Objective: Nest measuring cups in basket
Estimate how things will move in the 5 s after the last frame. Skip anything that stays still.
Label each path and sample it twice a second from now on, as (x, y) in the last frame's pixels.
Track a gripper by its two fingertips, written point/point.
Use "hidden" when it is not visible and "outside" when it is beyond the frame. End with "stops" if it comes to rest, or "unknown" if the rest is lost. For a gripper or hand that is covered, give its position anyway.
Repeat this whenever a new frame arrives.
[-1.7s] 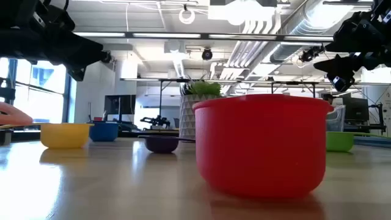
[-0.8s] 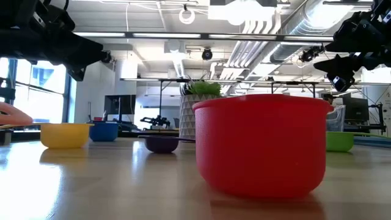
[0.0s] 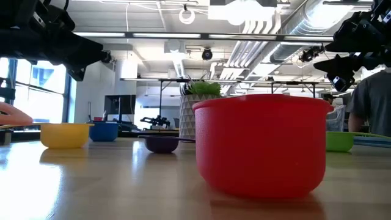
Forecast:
robot's left gripper: (107, 54)/(104, 48) (107, 54)/(104, 48) (107, 54)/(104, 48) (108, 54)/(105, 48) (109, 55)/(106, 48) (110, 47)/(108, 38) (109, 1)/outside outside (76, 2)/outside (24, 11)/outside outside

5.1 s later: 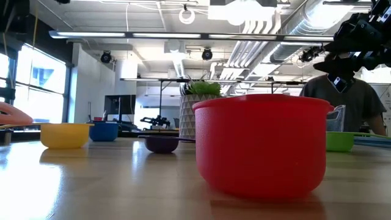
orange measuring cup: (9, 115) (9, 115) (9, 115) (9, 115) (9, 115) (7, 115) (37, 117) (78, 119) (76, 117) (78, 129) (78, 132)
robot's left gripper: outside outside outside outside outside outside outside (72, 122)/(73, 122) (68, 121)/(69, 121) (71, 121)/(75, 117) (83, 100)/(89, 94)
robot's right gripper: (324, 50)/(315, 67) (324, 50)/(315, 67) (324, 50)/(315, 67) (324, 50)/(315, 67) (324, 50)/(315, 67) (324, 50)/(315, 67) (324, 50)/(315, 67) (324, 50)/(315, 67) (324, 50)/(315, 67) (325, 50)/(315, 67) (318, 33)/(310, 51)

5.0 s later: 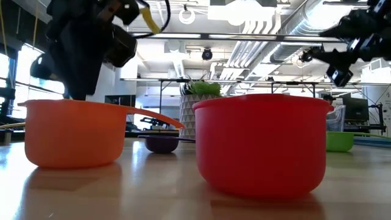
red measuring cup: (261, 145) (261, 145) (261, 145) (261, 145) (261, 145) (261, 145) (261, 145) (261, 145) (261, 145) (259, 140) (248, 117)
robot's left gripper: (83, 100)/(89, 94) (104, 51)/(109, 42) (116, 19)/(118, 10) (116, 15)/(117, 6) (116, 15)/(117, 6) (116, 15)/(117, 6) (120, 18)/(122, 10) stops
robot's right gripper: (318, 33)/(310, 51) outside outside outside outside (200, 2)/(184, 36) (205, 53)/(184, 75) (213, 89)/(189, 102) (225, 124)/(200, 130) (222, 130)/(207, 134) (220, 133)/(220, 134)

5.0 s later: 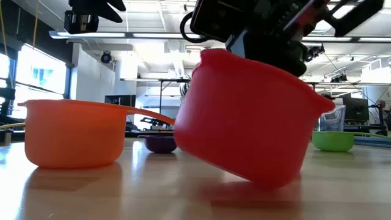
red measuring cup: (248, 117) (195, 42) (138, 28) (92, 26) (92, 63) (97, 68) (101, 73) (88, 90) (82, 120) (81, 128) (81, 128)
robot's left gripper: (122, 20)/(124, 12) (126, 23)/(128, 15) (123, 47)/(126, 42) (104, 66)/(106, 63) (103, 66)/(106, 63) (103, 66)/(106, 63) (104, 66)/(106, 63) (103, 66)/(106, 63) (103, 66)/(106, 63) (101, 65)/(103, 62) (97, 66)/(98, 63)
robot's right gripper: (220, 133)/(220, 134) (188, 68)/(188, 68) (148, 20)/(148, 20) (112, 51)/(112, 51) (115, 81)/(115, 81) (122, 88)/(122, 88) (121, 88)/(122, 88) (109, 93)/(115, 97) (109, 93)/(116, 99) (125, 69)/(131, 74) (147, 18)/(152, 24)

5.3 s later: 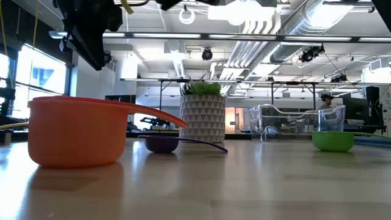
blue measuring cup: hidden hidden hidden hidden hidden hidden hidden (112, 71) (101, 61) (98, 36) (100, 36)
robot's left gripper: (102, 70)/(104, 67) (108, 78)/(114, 75) (108, 99)/(114, 99) (113, 116)/(119, 117) (115, 128)/(122, 128) (116, 133)/(118, 133) (115, 121)/(115, 121) (120, 83)/(120, 83) (105, 57)/(105, 57) (97, 29)/(97, 29) (109, 17)/(109, 17)
robot's right gripper: (161, 5)/(165, 10) (182, 5)/(184, 9) (205, 4)/(207, 7) (212, 13)/(213, 15) (212, 15)/(214, 17) (212, 15)/(214, 17) (210, 14)/(212, 16) (212, 16)/(214, 18) (214, 16)/(217, 18) stops

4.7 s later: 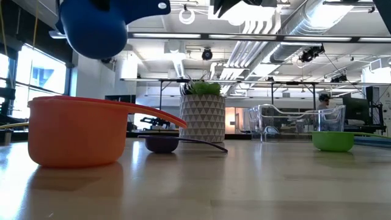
blue measuring cup: (100, 23) (100, 44) (100, 62) (86, 66) (81, 86) (78, 109) (78, 119) stops
robot's left gripper: (107, 13)/(107, 13) (106, 36)/(106, 36) (104, 65)/(104, 65) (93, 67)/(93, 66) (87, 88)/(87, 86) (79, 90)/(78, 82) (91, 39)/(89, 27) (74, 36)/(73, 31) (54, 69)/(54, 68) (56, 99)/(58, 99) (55, 118)/(58, 119)
robot's right gripper: (214, 16)/(217, 18) (215, 14)/(218, 16) (217, 15)/(220, 17) (218, 15)/(221, 17) (217, 14)/(221, 16) (218, 13)/(221, 15) outside/(229, 3) outside (261, 3)/(265, 6) (257, 12)/(262, 15) (256, 11)/(261, 15)

